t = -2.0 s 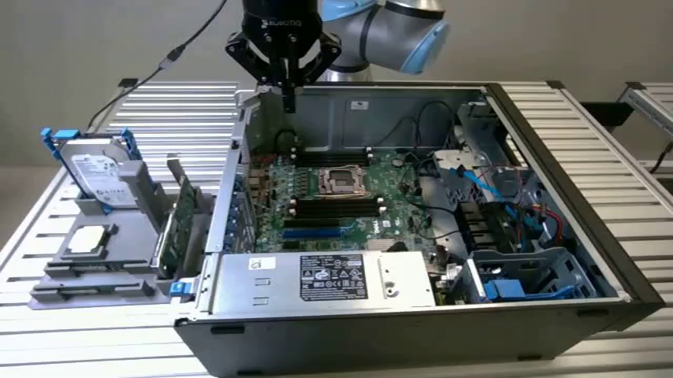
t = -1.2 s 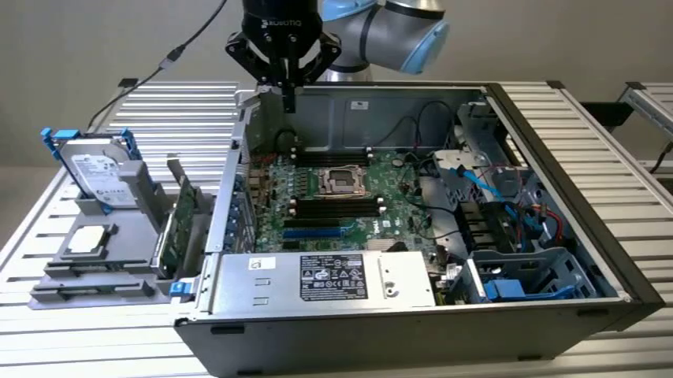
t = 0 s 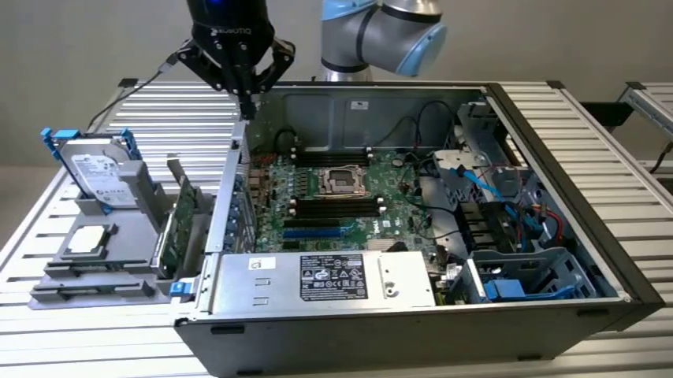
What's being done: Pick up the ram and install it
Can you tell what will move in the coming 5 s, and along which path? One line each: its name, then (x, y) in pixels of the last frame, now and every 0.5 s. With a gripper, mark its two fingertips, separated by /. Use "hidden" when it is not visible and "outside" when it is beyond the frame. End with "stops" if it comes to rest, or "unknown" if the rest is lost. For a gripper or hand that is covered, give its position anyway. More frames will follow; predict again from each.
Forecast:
gripper: (250, 115)/(249, 115) (231, 119)/(231, 119) (212, 124)/(212, 124) (193, 130)/(193, 130) (176, 136)/(176, 135) (163, 141)/(162, 141) (150, 147)/(150, 147) (137, 154)/(136, 154) (123, 160)/(123, 160) (110, 165)/(109, 165) (98, 171)/(97, 171)

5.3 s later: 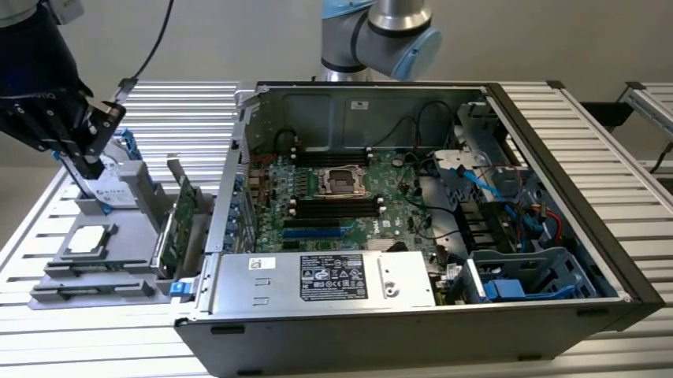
gripper: (94, 174)/(93, 174) (88, 179)/(87, 179) (83, 187)/(83, 187) (80, 195)/(79, 195) (76, 203)/(76, 203) (74, 205)/(74, 205) stops

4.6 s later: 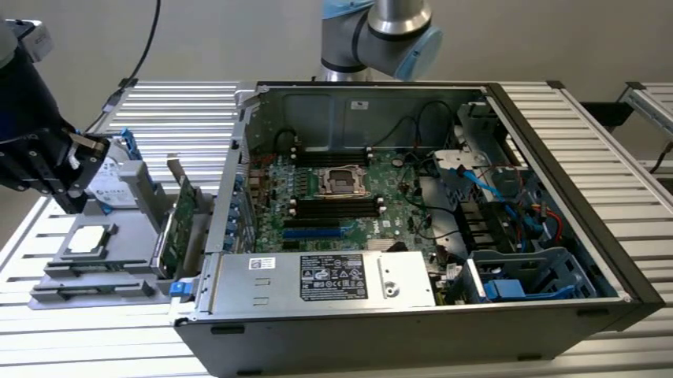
gripper: (76, 207)/(75, 207) (77, 210)/(76, 210) (77, 212)/(76, 212) (78, 216)/(78, 216) (80, 219)/(80, 220) (83, 223)/(82, 223) (85, 226)/(85, 226) (87, 229)/(87, 229) (89, 232)/(88, 232) stops

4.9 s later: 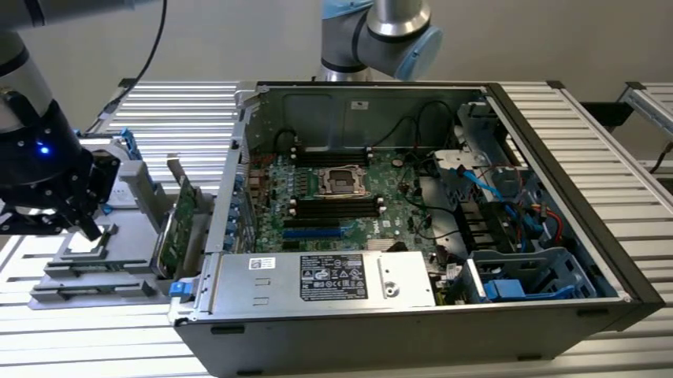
gripper: (91, 236)/(90, 236) (91, 237)/(90, 237) (90, 238)/(90, 238) (90, 239)/(90, 239) (90, 239)/(90, 240) (90, 240)/(90, 241) (90, 241)/(90, 241) (89, 241)/(89, 242) (92, 236)/(86, 247) (84, 239)/(77, 253) (82, 247)/(75, 262)

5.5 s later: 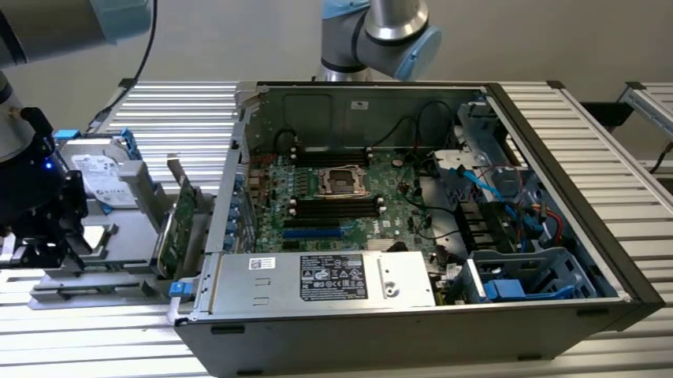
gripper: (81, 255)/(74, 270) (81, 262)/(74, 277) (82, 268)/(76, 282) (82, 272)/(76, 287) (81, 275)/(76, 290) (84, 279)/(79, 293) (87, 282)/(83, 296) (91, 282)/(87, 296) stops

